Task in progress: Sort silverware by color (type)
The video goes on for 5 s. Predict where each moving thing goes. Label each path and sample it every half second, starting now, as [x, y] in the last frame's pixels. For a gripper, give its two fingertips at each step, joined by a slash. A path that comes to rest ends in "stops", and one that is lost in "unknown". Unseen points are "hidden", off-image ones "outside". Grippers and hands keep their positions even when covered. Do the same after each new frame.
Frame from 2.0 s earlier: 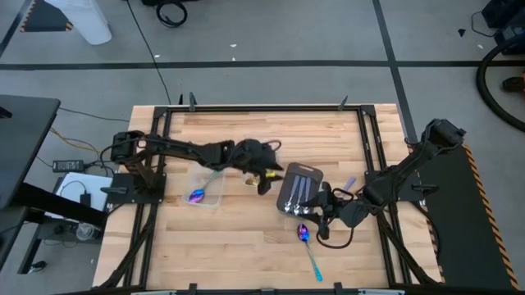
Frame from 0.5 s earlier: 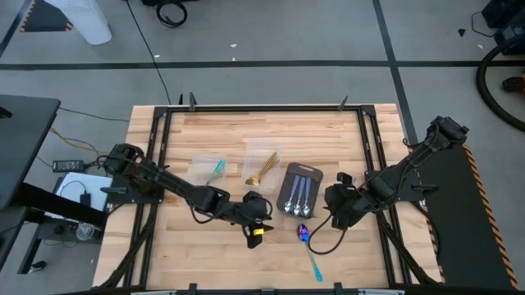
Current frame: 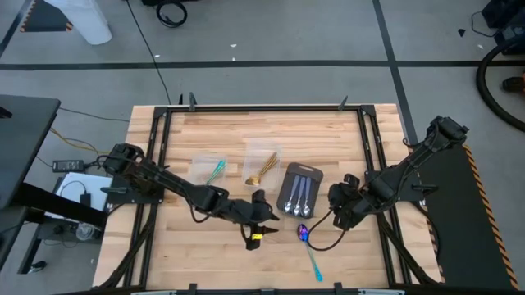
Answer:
dark gray tray: [299, 190] [299, 190] [299, 190] [299, 190] [300, 187] [305, 176] stops
silver spoon with lavender handle: [292, 194] [292, 194] [292, 194] [292, 194] [293, 191] [298, 180] stops
silver spoon with lavender handle: [299, 197] [299, 197] [299, 197] [299, 197] [301, 194] [306, 181] stops
silver spoon with lavender handle: [307, 198] [307, 198] [307, 198] [307, 198] [308, 194] [314, 182] stops
robot's left gripper: [279, 220]/[279, 231] [285, 210]/[284, 220] [288, 200]/[288, 210] [288, 201]/[287, 211] [287, 206]/[286, 216] [285, 206]/[285, 216] [284, 208]/[283, 218] [284, 217]/[282, 227] [287, 225]/[284, 235] [296, 229]/[294, 239] [300, 229]/[298, 239]
robot's right gripper: [330, 208]/[333, 199] [326, 213]/[330, 205] [319, 196]/[323, 187] [316, 180]/[320, 171] [316, 167]/[320, 159] [319, 153]/[323, 145] [318, 152]/[322, 144] [312, 177]/[316, 169] [312, 201]/[314, 193] [318, 214]/[319, 205] [327, 230]/[328, 221]

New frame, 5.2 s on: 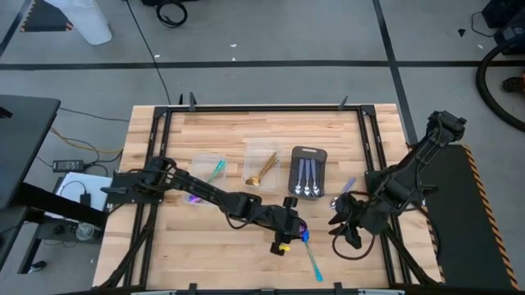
robot's left gripper: [305, 228]/[303, 239] [310, 227]/[308, 237] [306, 223]/[304, 234] [302, 223]/[300, 233] [294, 222]/[291, 231] [280, 221]/[279, 230] [278, 222]/[276, 231] [273, 218]/[271, 227] [272, 218]/[270, 227] [269, 215]/[267, 224] [277, 213]/[275, 222]
robot's right gripper: [330, 233]/[330, 224] [325, 235]/[326, 226] [320, 238]/[321, 229] [314, 246]/[315, 237] [309, 246]/[313, 237] [307, 248]/[312, 239] [308, 251]/[315, 244] [307, 253]/[314, 246] [309, 255]/[314, 249] [311, 253]/[311, 252] [313, 238]/[314, 238]

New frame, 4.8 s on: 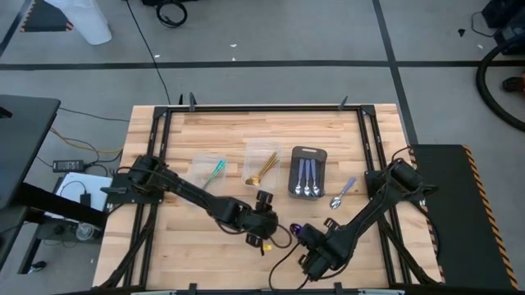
iridescent spoon with teal handle: [308, 247] [310, 235] [310, 218] [302, 206] [297, 201] [299, 203] [302, 211] [300, 211] [296, 208] [293, 207] [292, 205]
robot's left gripper: [274, 212]/[272, 221] [279, 207]/[277, 216] [287, 216]/[285, 222] [296, 219]/[294, 223] [300, 219]/[296, 221] [302, 217]/[298, 219] [297, 226]/[294, 228] [293, 201]/[290, 204] [293, 200]/[292, 201] stops
robot's right gripper: [313, 244]/[313, 244] [312, 231]/[312, 231] [313, 217]/[313, 217] [300, 208]/[300, 207] [295, 202]/[295, 202] [298, 204]/[298, 204] [303, 216]/[303, 216] [299, 215]/[300, 215] [295, 210]/[295, 210] [295, 210]/[295, 210] [302, 206]/[305, 202]

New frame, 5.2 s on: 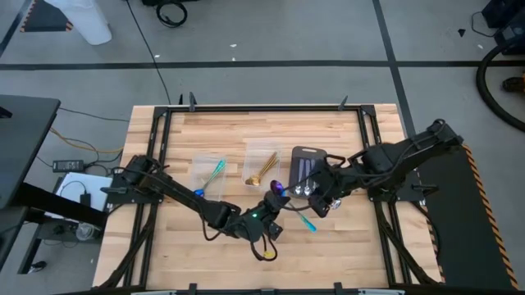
iridescent spoon with teal handle: [291, 204] [277, 198] [256, 189] [233, 183] [229, 185] [225, 188] [217, 187] [210, 181] [206, 177] [205, 174] [207, 172]
robot's left gripper: [289, 199]/[289, 199] [275, 193]/[275, 193] [250, 185]/[250, 185] [228, 183]/[228, 183] [221, 187]/[221, 187] [220, 190]/[221, 190] [215, 187]/[215, 187] [207, 181]/[207, 181] [203, 178]/[204, 179] [204, 176]/[204, 176] [208, 173]/[208, 173]
robot's right gripper: [309, 201]/[312, 197] [316, 198]/[319, 193] [313, 188]/[316, 182] [308, 188]/[311, 182] [306, 191]/[308, 185] [305, 183]/[308, 177] [306, 187]/[309, 181] [306, 188]/[309, 181] [306, 188]/[308, 181] [305, 187]/[308, 181] [300, 183]/[303, 176]

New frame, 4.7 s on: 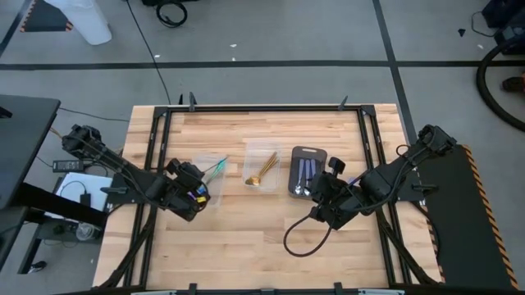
robot's left gripper: [204, 174]/[205, 174] [209, 173]/[209, 173] [209, 180]/[209, 180] [209, 186]/[209, 186] [207, 186]/[208, 187] [207, 184]/[212, 187] [226, 184]/[229, 189] [237, 191]/[238, 197] stops
robot's right gripper: [305, 187]/[308, 181] [304, 170]/[306, 164] [309, 160]/[313, 155] [309, 160]/[313, 155] [309, 160]/[312, 155] [309, 160]/[312, 155] [309, 162]/[312, 157] [308, 167]/[311, 162] [310, 189]/[311, 184] [312, 198]/[313, 193] [325, 207]/[326, 202]

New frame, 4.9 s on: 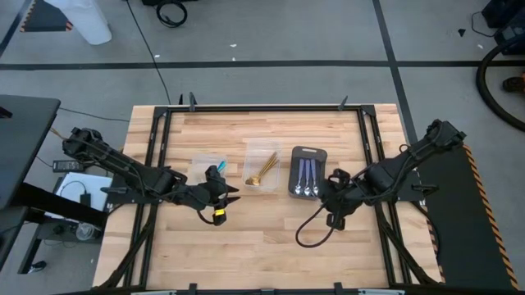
robot's right gripper: [322, 207]/[322, 201] [335, 203]/[336, 198] [344, 200]/[344, 192] [342, 205]/[340, 192] [344, 204]/[340, 193] [343, 201]/[338, 194] [341, 201]/[340, 199] [336, 202]/[336, 202] [336, 197]/[336, 197] [334, 186]/[334, 186] [330, 180]/[330, 180]

